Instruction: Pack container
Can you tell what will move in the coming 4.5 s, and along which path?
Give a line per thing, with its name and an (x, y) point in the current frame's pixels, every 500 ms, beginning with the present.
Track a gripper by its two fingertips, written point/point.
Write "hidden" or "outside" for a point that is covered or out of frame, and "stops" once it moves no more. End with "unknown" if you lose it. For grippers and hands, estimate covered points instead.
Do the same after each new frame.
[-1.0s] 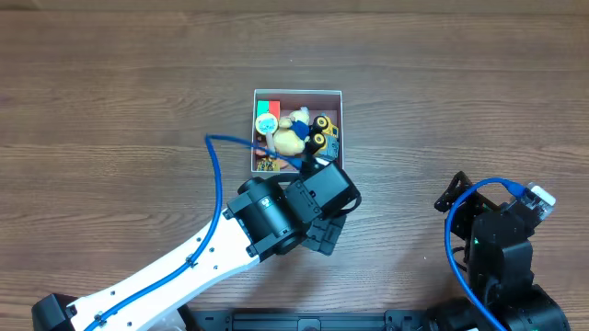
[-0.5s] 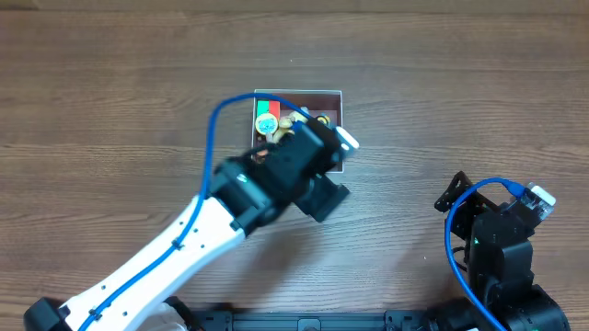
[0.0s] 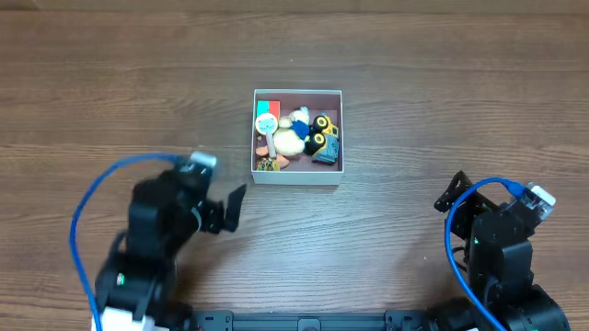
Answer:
robot's left gripper: (199, 170)/(245, 187) (159, 171)/(211, 187) (156, 180)/(206, 187) (152, 182)/(200, 184) stops
robot's right gripper: (459, 175)/(501, 204) (459, 175)/(501, 204) (459, 175)/(501, 204) (459, 175)/(501, 204) (459, 175)/(501, 204) (505, 190)/(540, 227) (481, 180)/(533, 190) (438, 178)/(483, 184) (424, 183)/(472, 183) (424, 184)/(472, 183)

